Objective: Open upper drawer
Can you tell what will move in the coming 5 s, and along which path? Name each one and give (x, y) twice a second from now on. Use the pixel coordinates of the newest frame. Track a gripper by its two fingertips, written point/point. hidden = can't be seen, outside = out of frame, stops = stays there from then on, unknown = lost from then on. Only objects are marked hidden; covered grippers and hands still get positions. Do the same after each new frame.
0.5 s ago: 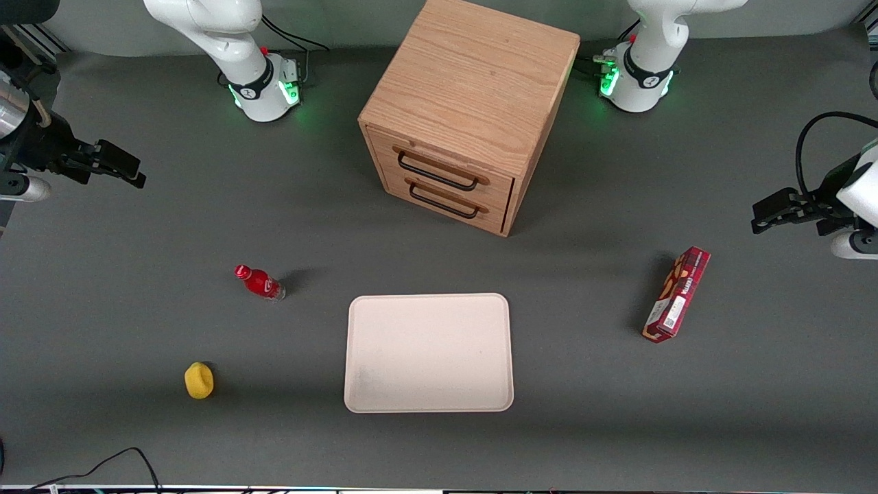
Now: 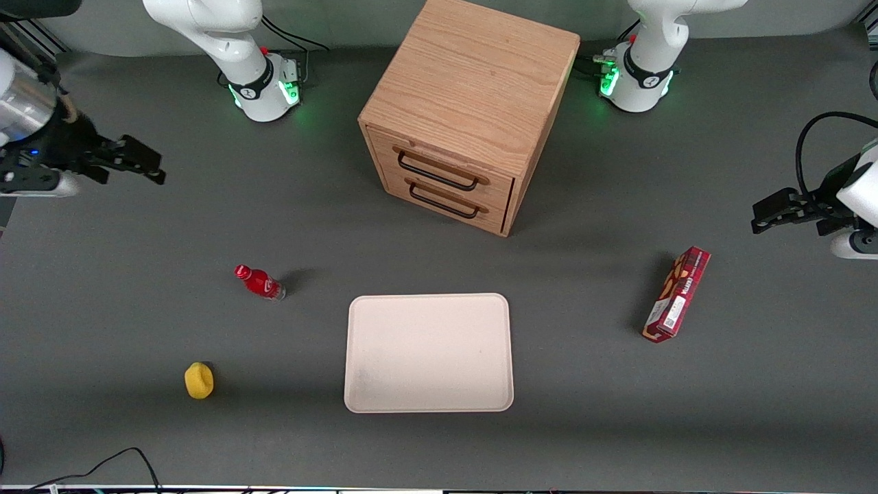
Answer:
wooden upper drawer with black handle: (460, 122) (460, 122) (460, 122) (460, 122) (460, 122) (460, 122) (457, 127) (449, 145) (440, 164) (430, 185) (421, 204)
gripper: (110, 180)/(162, 180) (237, 181)/(286, 164) (369, 187)/(409, 157) (405, 207)/(431, 169) (411, 212)/(432, 173) (418, 209)/(436, 170) (421, 219)/(439, 180) (408, 247)/(430, 209) (391, 265)/(414, 227) (371, 289)/(397, 252) (353, 308)/(381, 271)

